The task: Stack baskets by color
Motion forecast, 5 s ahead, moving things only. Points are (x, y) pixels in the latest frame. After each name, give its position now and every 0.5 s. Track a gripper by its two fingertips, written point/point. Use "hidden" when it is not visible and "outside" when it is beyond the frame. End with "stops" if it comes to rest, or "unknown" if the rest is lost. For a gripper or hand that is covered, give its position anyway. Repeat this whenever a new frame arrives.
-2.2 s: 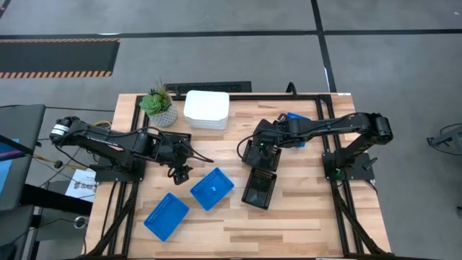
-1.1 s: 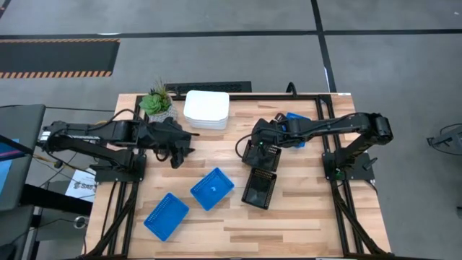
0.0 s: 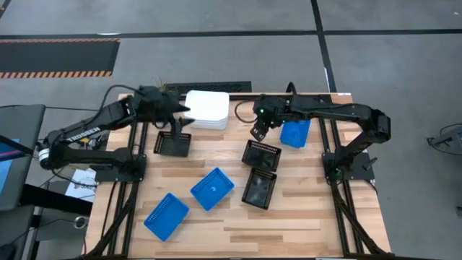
robot's left gripper: (190, 110)/(194, 120) (190, 105)/(194, 115) (191, 106)/(196, 113) (193, 114)/(197, 123) (193, 123)/(197, 132) (188, 131)/(191, 141) (186, 140)/(190, 149) (185, 138)/(189, 147) (198, 134)/(201, 143) (217, 138)/(218, 148) (220, 141)/(221, 151)
robot's right gripper: (255, 129)/(262, 121) (246, 125)/(251, 115) (247, 129)/(252, 120) (271, 138)/(277, 128) (267, 140)/(272, 129) (266, 142)/(271, 132) (265, 145)/(270, 135) (263, 146)/(269, 136) (260, 147)/(265, 137) (261, 148)/(267, 139) (266, 148)/(272, 140)

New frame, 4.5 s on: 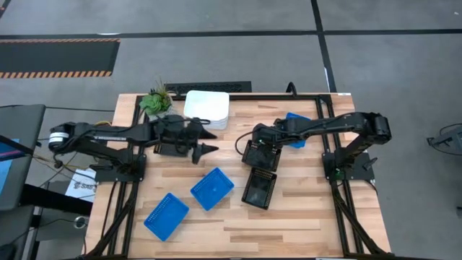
black plastic basket: (261, 155) (261, 155) (261, 155) (256, 152) (247, 149) (247, 148) (247, 148) (247, 147) (234, 146) (212, 145) (190, 144)
robot's left gripper: (217, 138)/(218, 148) (220, 141)/(221, 151) (219, 142)/(220, 151) (218, 142)/(219, 151) (216, 133)/(220, 143) (235, 131)/(238, 141) (238, 132)/(240, 142) (235, 138)/(236, 140) (237, 140)/(237, 140) (223, 140)/(223, 140) (177, 133)/(177, 133)
robot's right gripper: (261, 148)/(267, 139) (266, 148)/(272, 140) (257, 145)/(263, 137) (239, 141)/(245, 134) (241, 135)/(247, 126) (265, 142)/(270, 131) (261, 165)/(265, 152) (259, 172)/(262, 160) (259, 171)/(263, 158) (264, 166)/(267, 154) (266, 164)/(270, 152)

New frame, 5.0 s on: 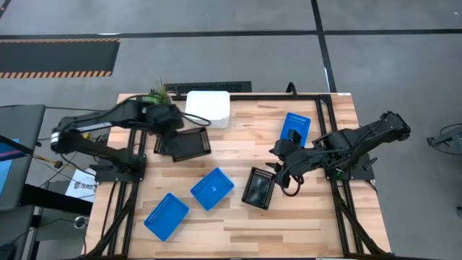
black plastic basket: (190, 144) (184, 141) (177, 138) (176, 136) (173, 140) (170, 144) stops
robot's left gripper: (177, 133)/(177, 133) (165, 132)/(165, 132) (162, 128)/(162, 128) (164, 125)/(164, 125) (163, 128)/(163, 128) (163, 132)/(163, 132) (163, 128)/(163, 134) (166, 133)/(167, 141) (187, 143)/(189, 150) (189, 146)/(191, 154) (189, 149)/(191, 156)
robot's right gripper: (266, 164)/(270, 152) (265, 162)/(269, 149) (265, 161)/(269, 149) (265, 161)/(269, 149) (265, 161)/(269, 149) (265, 161)/(269, 149) (265, 161)/(269, 149) (265, 161)/(269, 149) (268, 147)/(276, 138) (276, 136)/(285, 130) (277, 134)/(286, 131)

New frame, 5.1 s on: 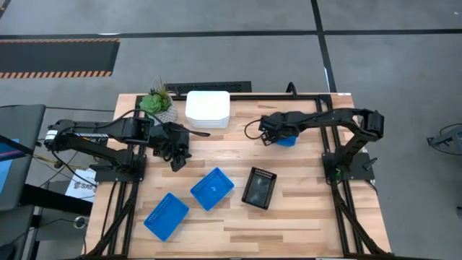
blue plastic basket: (285, 130) (259, 141) (259, 141) (254, 143) (226, 146) stops
blue plastic basket: (212, 188) (212, 188) (212, 188) (212, 188) (212, 188) (212, 188) (212, 188) (213, 189) (213, 192) (213, 193) (214, 175)
robot's left gripper: (189, 149)/(191, 156) (189, 146)/(191, 153) (192, 139)/(195, 147) (192, 139)/(195, 147) (192, 138)/(195, 146) (193, 145)/(197, 152) (206, 162)/(210, 170) (208, 174)/(211, 182) (210, 183)/(211, 185) (211, 186)/(211, 186) (209, 158)/(209, 158)
robot's right gripper: (274, 136)/(283, 132) (243, 155)/(248, 149) (258, 135)/(267, 129) (272, 141)/(281, 136) (245, 149)/(253, 144) (258, 143)/(266, 136) (259, 147)/(267, 140) (260, 152)/(267, 144) stops

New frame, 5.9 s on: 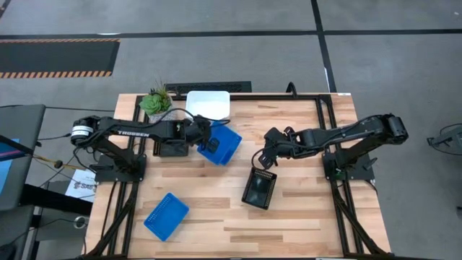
robot's left gripper: (211, 134)/(211, 134) (211, 137)/(211, 137) (211, 140)/(211, 140) (211, 141)/(211, 141) (215, 138)/(215, 138) (215, 141)/(215, 141) (210, 142)/(216, 147) (184, 176)/(190, 183) (167, 196)/(173, 203) (160, 203)/(166, 209) (160, 203)/(163, 206)

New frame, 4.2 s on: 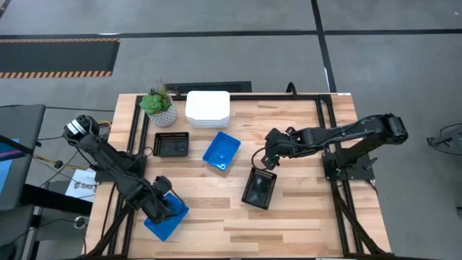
blue plastic basket: (166, 217) (169, 215) (171, 213) (174, 211) (188, 190) (205, 158) (216, 141) (217, 144) (218, 147) stops
robot's left gripper: (161, 199)/(168, 206) (159, 202)/(166, 208) (162, 204)/(162, 205) (169, 199)/(169, 199) (179, 181)/(179, 181) (193, 140)/(193, 140) (212, 126)/(212, 126) (210, 135)/(210, 135) (210, 138)/(210, 138) stops

